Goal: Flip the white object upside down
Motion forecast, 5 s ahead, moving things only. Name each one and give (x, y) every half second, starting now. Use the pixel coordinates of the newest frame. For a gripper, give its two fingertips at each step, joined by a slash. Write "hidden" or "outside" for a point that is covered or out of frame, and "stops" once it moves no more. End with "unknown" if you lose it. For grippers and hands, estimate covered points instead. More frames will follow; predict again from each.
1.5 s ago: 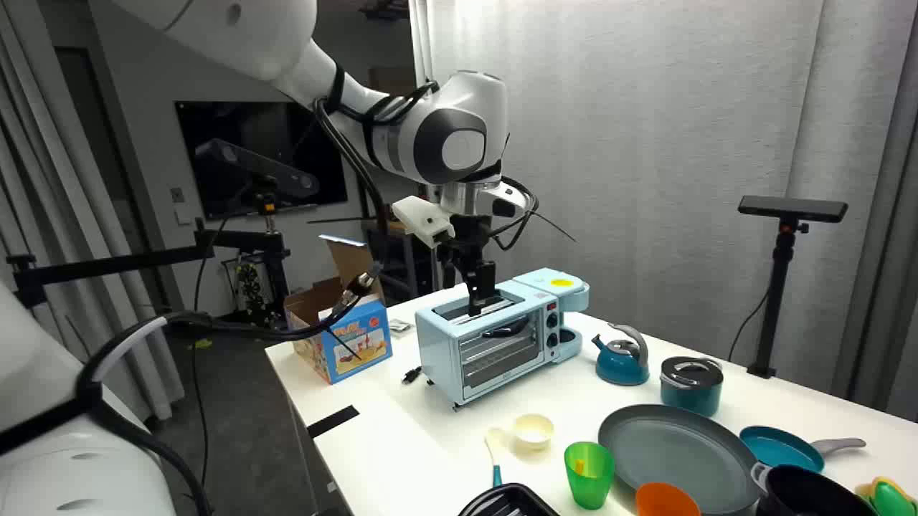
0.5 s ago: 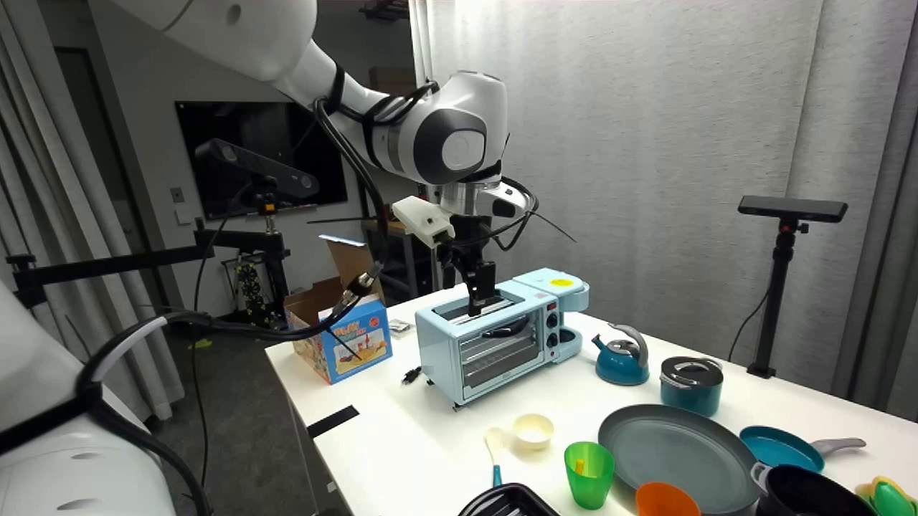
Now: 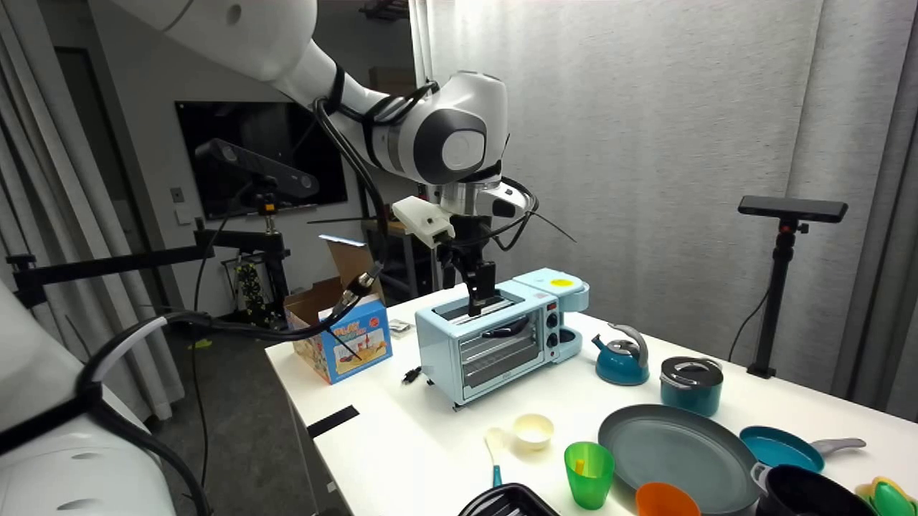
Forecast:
gripper: (475, 314)/(451, 289) (475, 314)/(451, 289) (478, 317)/(454, 293) (494, 329)/(468, 305) (522, 349)/(493, 326) (547, 371)/(515, 349) (570, 389)/(538, 366) (586, 408)/(555, 382) (585, 421)/(556, 396) (583, 429)/(553, 403) (583, 444)/(553, 417)

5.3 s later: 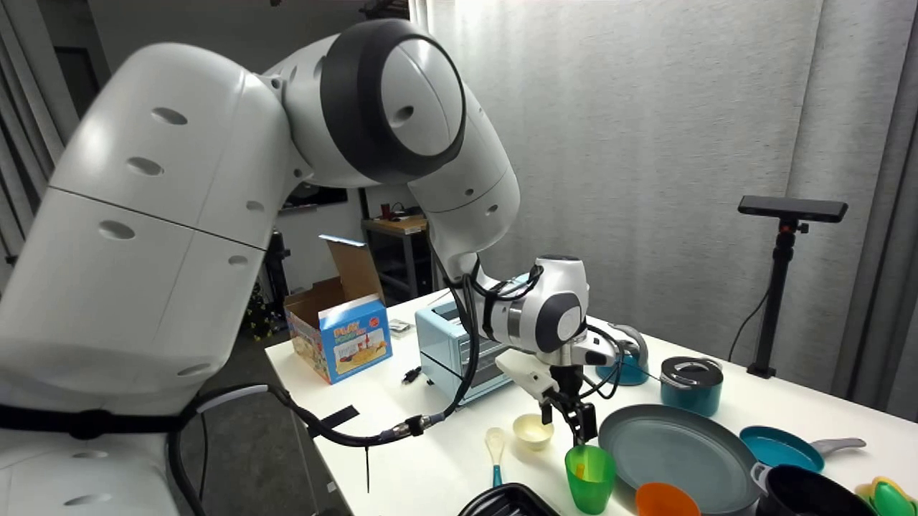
small white bowl: (532, 431) (532, 431) (541, 432) (550, 432) (562, 433) (581, 433) (593, 430) (586, 424) (587, 420) (594, 409) (595, 398)
green plastic cup: (590, 477) (592, 484) (597, 487) (602, 490) stops
gripper: (578, 451)/(548, 424) (567, 462)/(539, 436) (558, 460)/(545, 448) (553, 445)/(551, 443) (584, 440)/(583, 440) (607, 432)/(606, 432) (608, 424)/(606, 424) (593, 410)/(592, 411) (592, 407)/(591, 408) (596, 389)/(596, 391) (594, 377)/(594, 378)

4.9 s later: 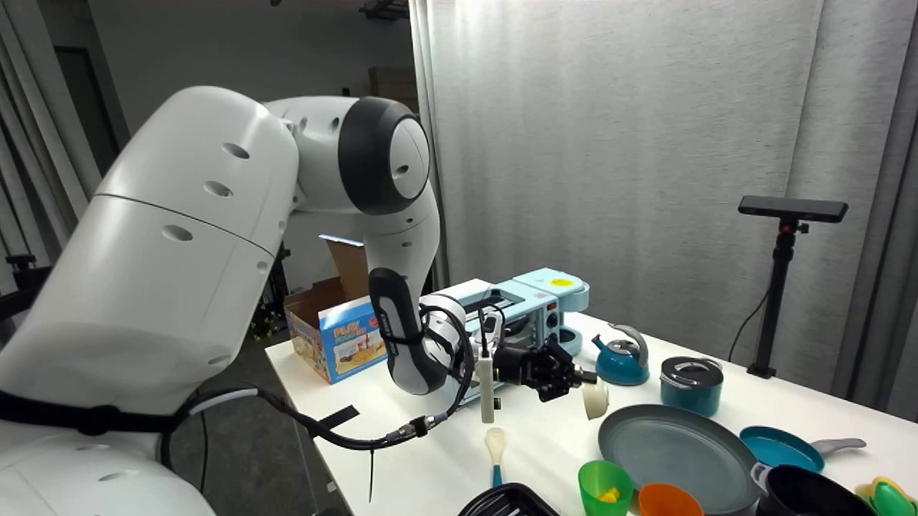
small white bowl: (595, 398) (594, 394) (589, 404) (589, 402) (590, 383) (588, 369) (586, 364) (584, 363) (597, 345) (617, 324) (628, 307)
gripper: (594, 378)/(594, 379) (594, 372)/(593, 375) (592, 361)/(591, 387) (588, 352)/(586, 391) (585, 324)/(592, 364) (577, 312)/(590, 350) (571, 309)/(588, 346) (569, 309)/(586, 345) (569, 299)/(589, 333) (597, 268)/(622, 304) (600, 260)/(627, 296)

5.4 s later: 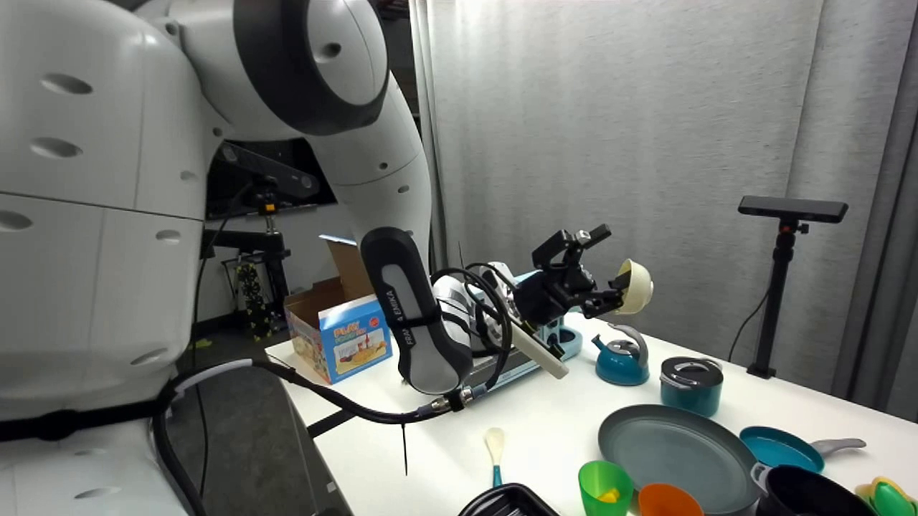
small white bowl: (634, 287) (658, 279) (650, 315) (625, 371) (589, 424) (515, 418) (486, 423) stops
gripper: (608, 230)/(638, 269) (625, 200)/(658, 243) (647, 252)/(656, 298) (644, 299)/(628, 334) (621, 345)/(590, 366) (583, 383)/(548, 387) (564, 385)/(530, 379) (560, 356)/(523, 349) (557, 320)/(513, 315) (545, 307)/(498, 303) (542, 305)/(494, 301)

